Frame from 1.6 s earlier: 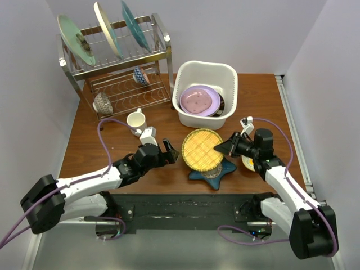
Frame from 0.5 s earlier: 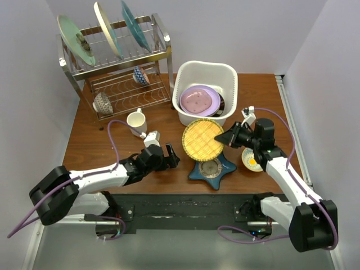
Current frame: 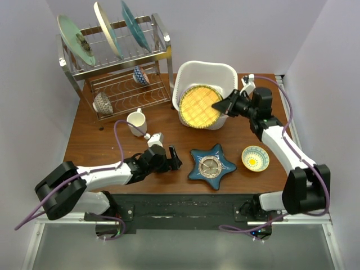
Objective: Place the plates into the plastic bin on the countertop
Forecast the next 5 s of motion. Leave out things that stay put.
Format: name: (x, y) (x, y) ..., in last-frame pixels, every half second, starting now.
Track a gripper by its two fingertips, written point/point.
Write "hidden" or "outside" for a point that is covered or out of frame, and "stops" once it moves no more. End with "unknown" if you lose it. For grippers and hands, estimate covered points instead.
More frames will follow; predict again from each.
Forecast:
yellow woven round plate: (200, 106) (200, 100) (199, 93) (200, 95) (202, 99) stops
robot's left gripper: (164, 164)/(181, 162) (167, 163)/(183, 162) (167, 164)/(184, 163) (167, 164)/(184, 163) (168, 164)/(184, 164) (170, 164)/(186, 164) (176, 163)/(192, 163) (181, 165)/(196, 166) stops
robot's right gripper: (214, 105)/(214, 106) (212, 87)/(212, 87) (211, 91)/(211, 91) (211, 93)/(212, 94) (209, 93)/(216, 98) (217, 87)/(226, 92) (224, 81)/(235, 85) (222, 117)/(234, 121) (220, 141)/(230, 144) (216, 152)/(226, 154) (216, 154)/(225, 156)

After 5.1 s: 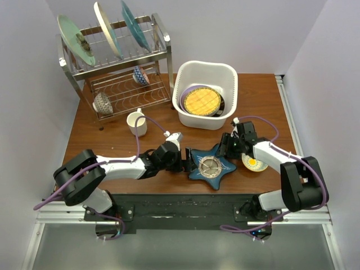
blue star-shaped dish: (211, 167) (209, 167) (208, 167) (209, 167) (211, 167) (211, 159) (208, 143) (204, 123) (202, 105) (203, 95) (203, 93)
robot's left gripper: (181, 165)/(197, 166) (181, 165)/(197, 166) (181, 161)/(196, 162) (171, 159)/(187, 159) (161, 160)/(177, 159) (160, 162)/(176, 160) (162, 164)/(177, 162) (164, 164)/(179, 162) (165, 163)/(180, 161) stops
robot's right gripper: (216, 154)/(224, 156) (217, 156)/(217, 156) (217, 156)/(217, 156) (221, 159)/(221, 159) (223, 158)/(223, 158) (223, 149)/(223, 149) (221, 133)/(221, 133) (217, 111)/(217, 111) (217, 99)/(217, 99) (218, 91)/(218, 91) (217, 87)/(217, 87)

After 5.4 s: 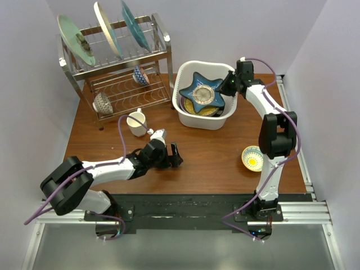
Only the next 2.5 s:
robot's left gripper: (165, 161)/(182, 160) (165, 160)/(181, 160) (162, 161)/(178, 160) (160, 161)/(177, 160) (158, 156)/(175, 157) (155, 153)/(173, 153)
robot's right gripper: (217, 90)/(217, 90) (211, 79)/(220, 85) (215, 70)/(226, 77) (212, 93)/(225, 98) (211, 121)/(226, 124) (218, 149)/(234, 152)

